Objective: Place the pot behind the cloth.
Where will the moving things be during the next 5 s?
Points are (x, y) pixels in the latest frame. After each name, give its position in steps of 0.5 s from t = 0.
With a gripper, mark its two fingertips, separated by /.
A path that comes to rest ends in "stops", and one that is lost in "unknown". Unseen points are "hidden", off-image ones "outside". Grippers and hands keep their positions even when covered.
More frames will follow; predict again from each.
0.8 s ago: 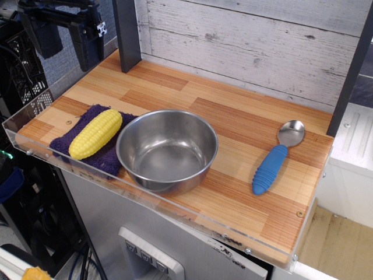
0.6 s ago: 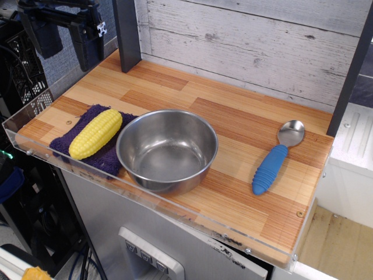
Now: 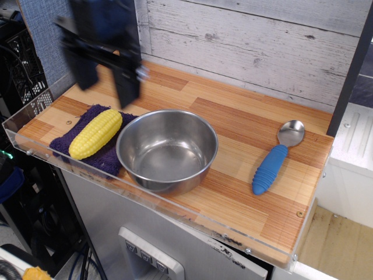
steel pot: (167, 152) (167, 152) (167, 152) (167, 152) (163, 151) (149, 140) (116, 91) (95, 64) (103, 63) (119, 71) (121, 75)
black robot gripper: (89, 86)/(129, 104) (142, 130)/(179, 158) (164, 162)/(198, 191) (170, 172)/(195, 191) (175, 172)/(191, 184) (170, 148)/(180, 156) (128, 82)/(138, 87) (105, 48)/(114, 52) (114, 47)/(123, 51) (132, 56)/(142, 61) (135, 60)/(145, 65)

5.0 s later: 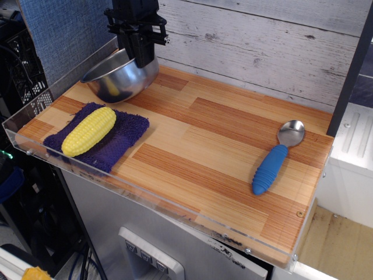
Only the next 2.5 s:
steel pot: (121, 75) (130, 74) (138, 81) stops
black robot gripper: (135, 60)/(145, 65) (149, 66)/(160, 71) (150, 74)/(171, 80) (123, 40)/(146, 34) (99, 23)/(127, 24) (76, 6)/(108, 14)

